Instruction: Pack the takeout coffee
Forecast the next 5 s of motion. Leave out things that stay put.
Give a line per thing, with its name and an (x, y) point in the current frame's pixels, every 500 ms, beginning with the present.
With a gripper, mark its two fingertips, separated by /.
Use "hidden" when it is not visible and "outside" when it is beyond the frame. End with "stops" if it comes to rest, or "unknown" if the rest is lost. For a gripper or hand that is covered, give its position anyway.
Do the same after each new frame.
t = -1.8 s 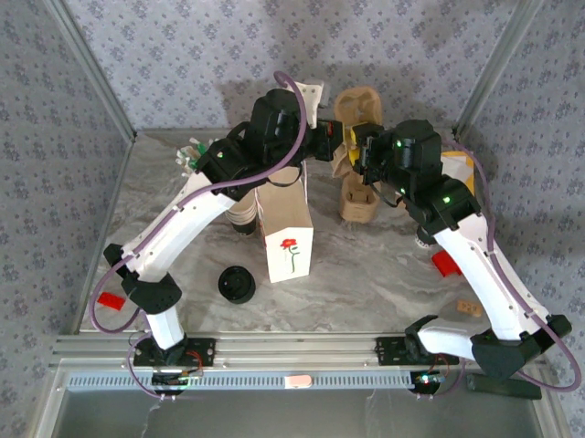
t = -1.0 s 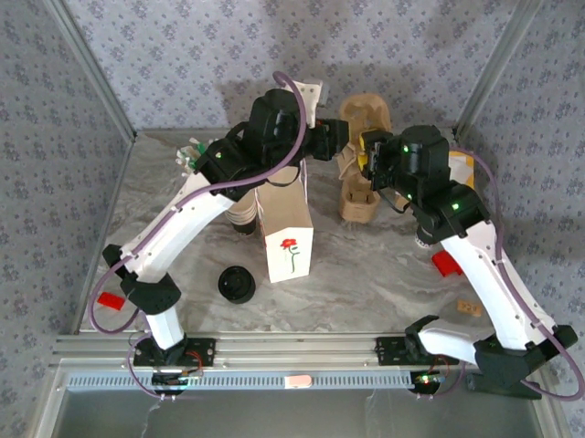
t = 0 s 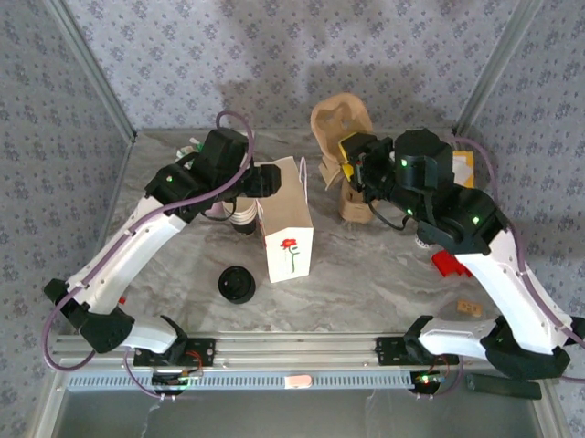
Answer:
brown pulp cup carrier: (342, 138) (353, 135) (378, 130) (397, 132) (409, 133) (407, 135) (384, 137) (345, 150) (302, 177) (304, 201) (305, 215)
floral paper bag: (285, 221) (285, 221) (293, 225) (300, 233) (316, 235) (326, 243) (316, 248) (310, 248) stops
robot's left gripper: (247, 176)/(273, 176) (264, 183)/(270, 182) (283, 177)/(283, 177) (297, 182)/(298, 182) (318, 180)/(319, 179) (327, 199)/(328, 199) (289, 212)/(304, 196) (241, 220)/(268, 199) (182, 188)/(215, 171) (171, 196)/(205, 181) (171, 194)/(206, 181)
robot's right gripper: (343, 143)/(344, 155) (352, 141)/(353, 153) (380, 138)/(380, 150) (395, 137)/(394, 150) (405, 141)/(403, 154) (406, 141)/(405, 154) (379, 144)/(379, 156) (347, 151)/(349, 163) (305, 181)/(311, 192) (307, 206)/(314, 217) (309, 215)/(315, 226)

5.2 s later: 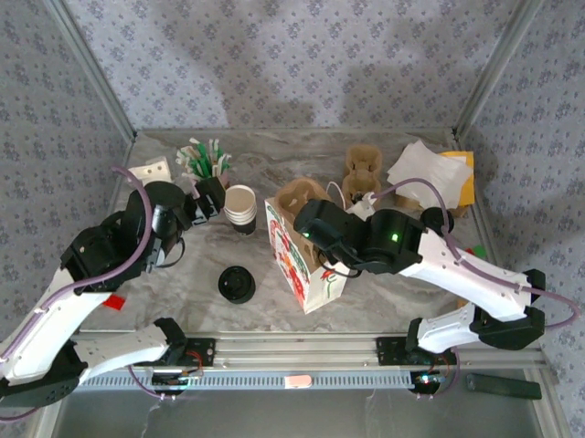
brown pulp cup carrier: (306, 219) (307, 226) (310, 234) (310, 236) (310, 237) (313, 236) (313, 235) (313, 234) (314, 233) (318, 233) hidden
floral paper bag: (310, 248) (310, 248) (312, 246) (311, 244) (311, 243) (314, 242) (314, 240) (314, 238) (316, 236) (320, 234) (321, 234)
robot's right gripper: (312, 217)/(319, 228) (314, 221)/(322, 232) (310, 221)/(318, 231) (308, 220)/(316, 229) (310, 220)/(319, 229) (315, 215)/(324, 224) (315, 214)/(324, 223) (316, 210)/(325, 218) (319, 200)/(329, 208) (324, 201)/(334, 208) (326, 201)/(337, 207)

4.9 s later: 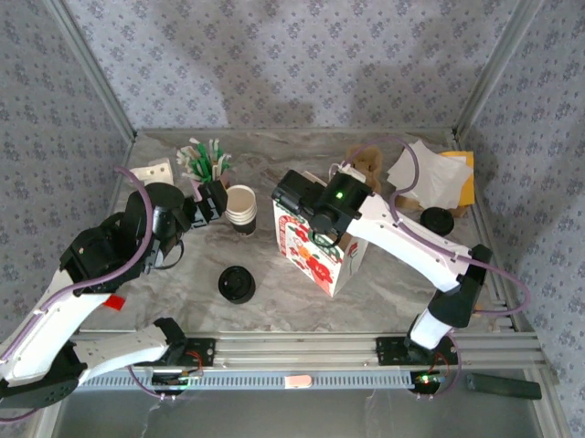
robot's left gripper: (175, 195)/(214, 185) (180, 195)/(219, 185) (195, 188)/(236, 183) (207, 183)/(249, 181) (211, 180)/(253, 179) (210, 181)/(252, 180) (211, 181)/(253, 179) (205, 175)/(248, 174) (204, 179)/(246, 178) (205, 182)/(247, 182) (206, 184)/(248, 185)
robot's right gripper: (326, 201)/(337, 208) (316, 194)/(331, 201) (313, 188)/(333, 192) (321, 202)/(341, 199) (317, 208)/(337, 201) (318, 209)/(337, 201) (318, 207)/(337, 197) (320, 212)/(330, 204) (325, 206)/(325, 206) (316, 209)/(317, 209) (323, 219)/(323, 219)

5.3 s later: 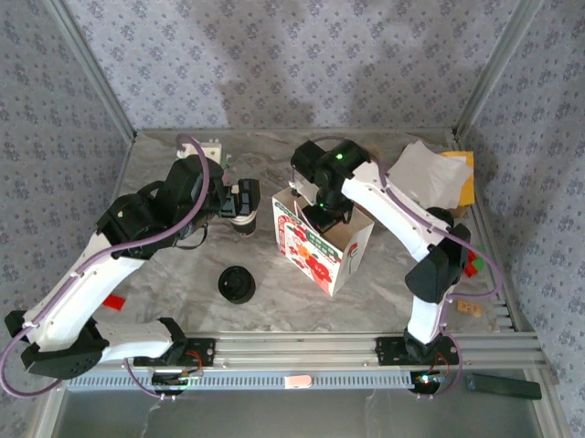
floral paper bag: (323, 234) (323, 234) (319, 230) (318, 230) (318, 230) (318, 234) (314, 244) (316, 227) (325, 225) (333, 233) (332, 233)
robot's left gripper: (207, 184)/(249, 185) (209, 184)/(251, 185) (211, 184)/(253, 185) (219, 182)/(261, 184) (221, 180)/(262, 181) (220, 179)/(262, 180) (204, 177)/(247, 177) (198, 182)/(241, 181) (200, 179)/(243, 179) (197, 179)/(240, 178) (201, 175)/(244, 175)
robot's right gripper: (323, 228)/(323, 228) (318, 233)/(318, 233) (318, 241)/(319, 241) (317, 243)/(317, 243) (316, 242)/(317, 242) (318, 232)/(318, 232) (321, 215)/(321, 215) (313, 201)/(315, 199) (306, 206)/(315, 200) (303, 211)/(314, 206) (307, 176)/(331, 162)

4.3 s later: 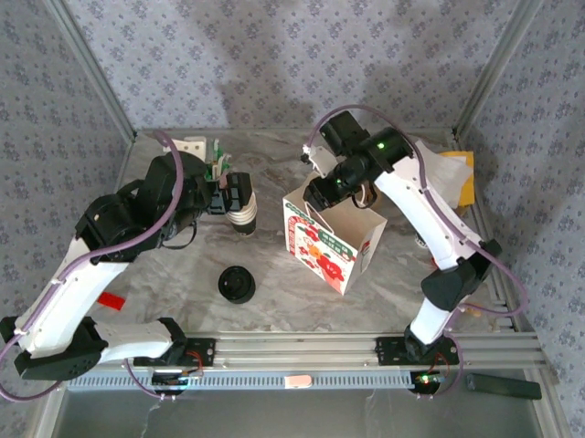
floral paper bag: (333, 233) (332, 233) (332, 233) (327, 237) (325, 238) (324, 238) (326, 230) (328, 220) (326, 221) (325, 219) (323, 216)
robot's left gripper: (197, 179)/(240, 178) (200, 177)/(243, 177) (202, 174)/(245, 175) (204, 176)/(247, 178) (208, 179)/(251, 182) (210, 180)/(253, 184) (211, 180)/(252, 182) (216, 175)/(257, 177) (224, 173)/(264, 174) (233, 182)/(273, 183) (239, 181)/(279, 181)
robot's right gripper: (310, 205)/(319, 200) (291, 184)/(308, 175) (330, 184)/(358, 169) (333, 186)/(359, 173) (335, 186)/(363, 174) (342, 184)/(345, 183) (341, 172)/(341, 172) (350, 168)/(355, 169) (346, 170)/(366, 171) (351, 212)/(369, 208) (349, 206)/(362, 202)

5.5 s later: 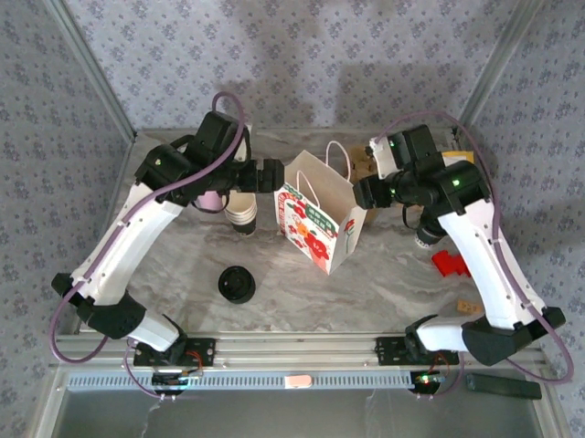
black lidded coffee cup: (433, 227) (433, 227) (433, 227) (433, 227) (433, 227) (433, 227) (433, 227) (432, 228) (432, 228) (430, 229) (415, 231)
robot's left gripper: (236, 175)/(275, 175) (234, 173)/(272, 172) (232, 172)/(271, 173) (240, 173)/(277, 181) (305, 202)/(320, 242) (313, 206)/(323, 248) (313, 206)/(324, 248) (315, 207)/(325, 248) (314, 207)/(324, 248) (313, 201)/(325, 243) (302, 194)/(320, 233)
robot's right gripper: (360, 193)/(379, 187) (351, 192)/(367, 187) (396, 174)/(421, 178) (447, 188)/(463, 214) (438, 202)/(448, 230) (437, 205)/(445, 235) (434, 208)/(440, 237) (434, 209)/(439, 234) (433, 211)/(438, 232) (433, 210)/(442, 229) (421, 218)/(438, 235)

